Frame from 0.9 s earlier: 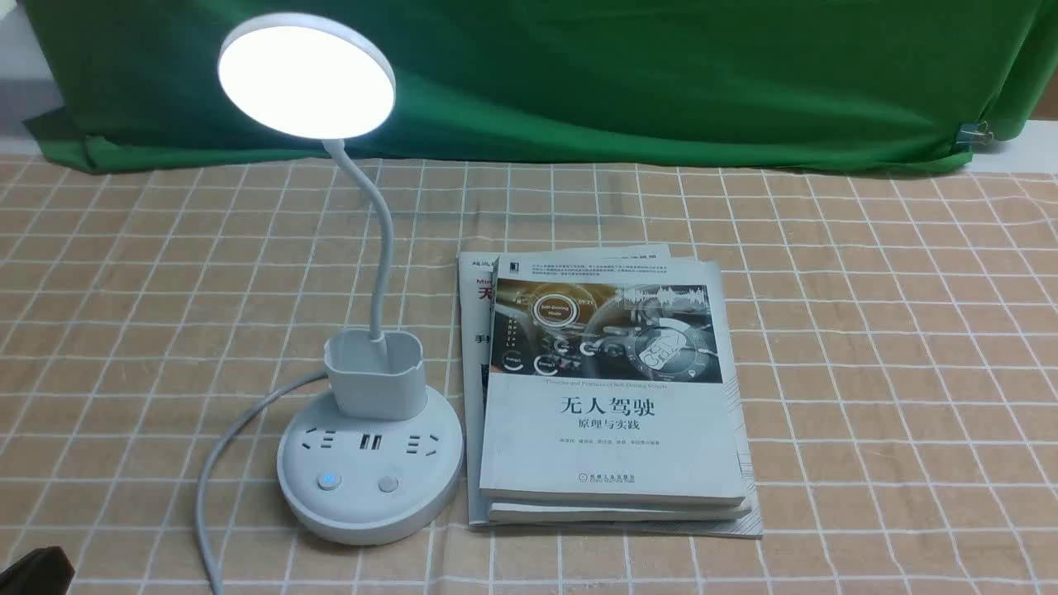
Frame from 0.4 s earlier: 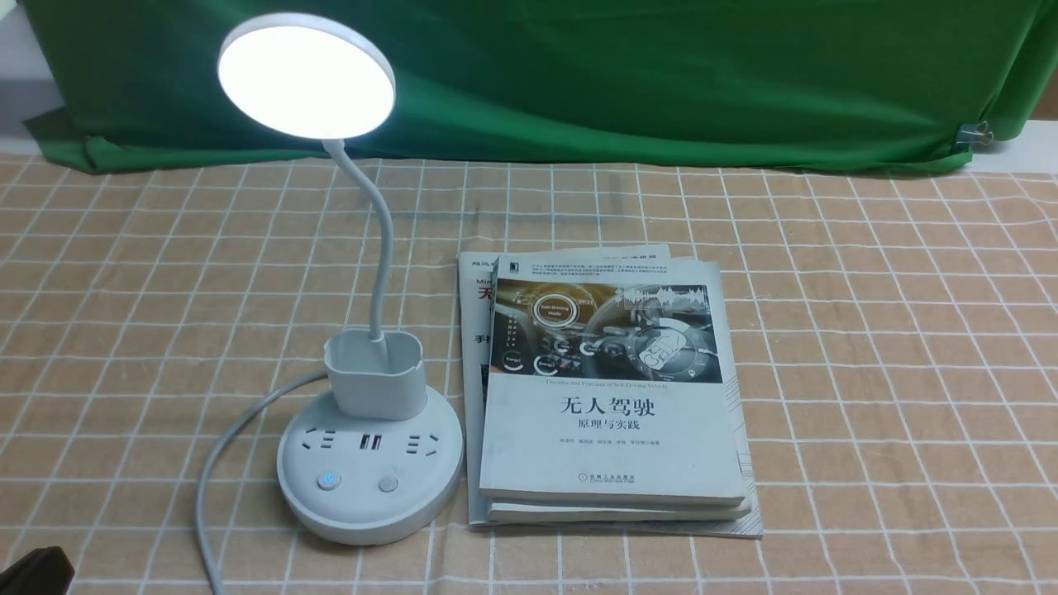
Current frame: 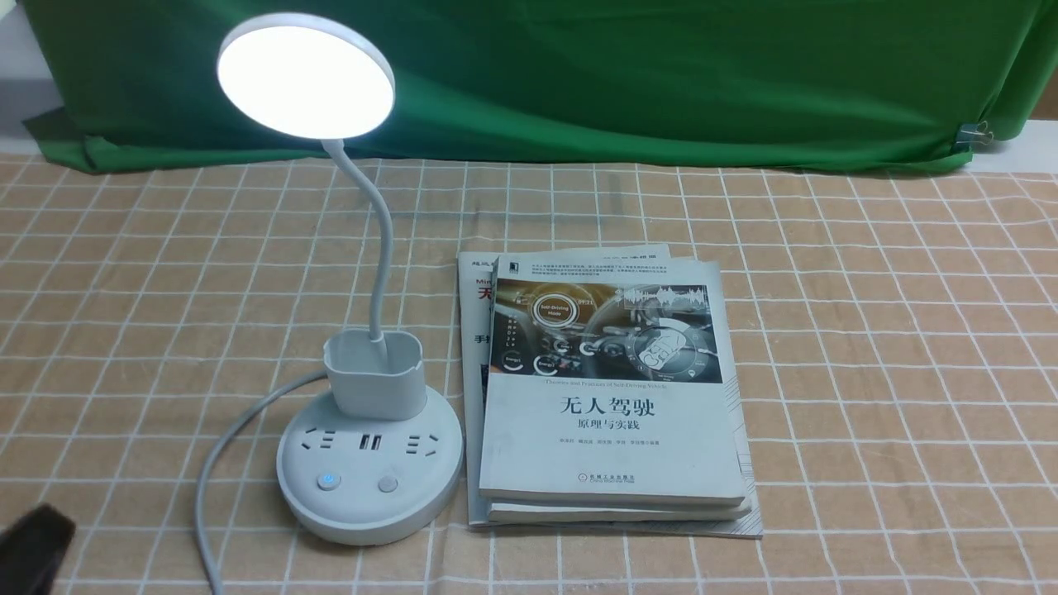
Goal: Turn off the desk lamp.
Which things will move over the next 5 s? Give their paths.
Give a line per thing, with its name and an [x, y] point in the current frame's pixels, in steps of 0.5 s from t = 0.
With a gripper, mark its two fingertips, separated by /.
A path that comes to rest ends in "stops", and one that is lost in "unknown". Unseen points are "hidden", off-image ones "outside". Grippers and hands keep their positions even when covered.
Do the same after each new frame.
robot's left gripper: [25, 531]/[25, 531] outside [176, 517]/[176, 517] [382, 475]/[382, 475] [391, 491]/[391, 491] [391, 456]/[391, 456] [393, 490]/[393, 490] [385, 469]/[385, 469] [264, 468]/[264, 468] [204, 506]/[204, 506] [201, 521]/[201, 521]

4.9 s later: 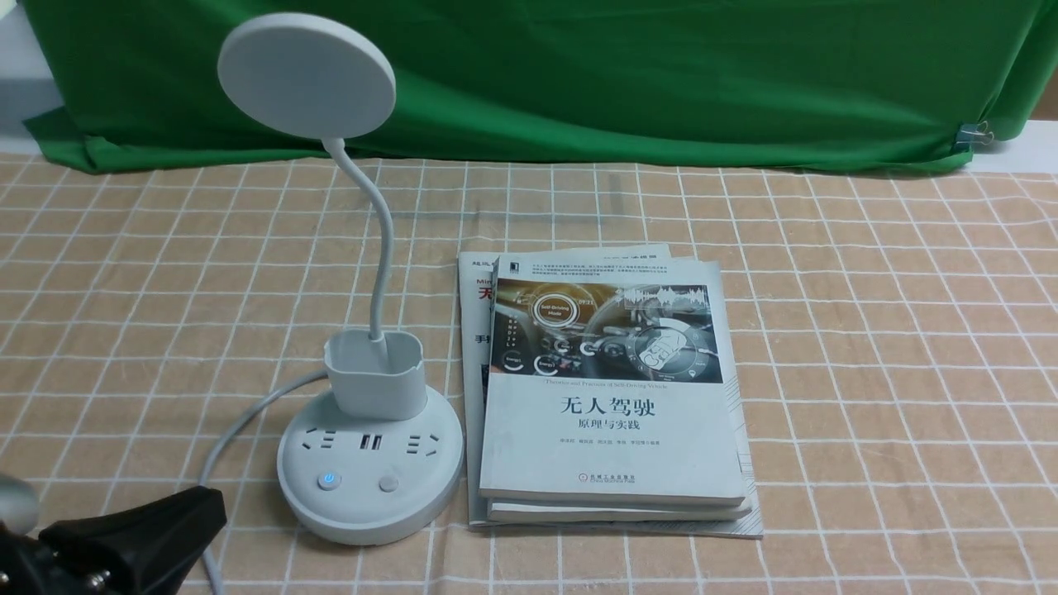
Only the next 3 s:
robot's left gripper: [203, 515]/[203, 515] [60, 497]/[60, 497] outside [9, 576]/[9, 576] stops

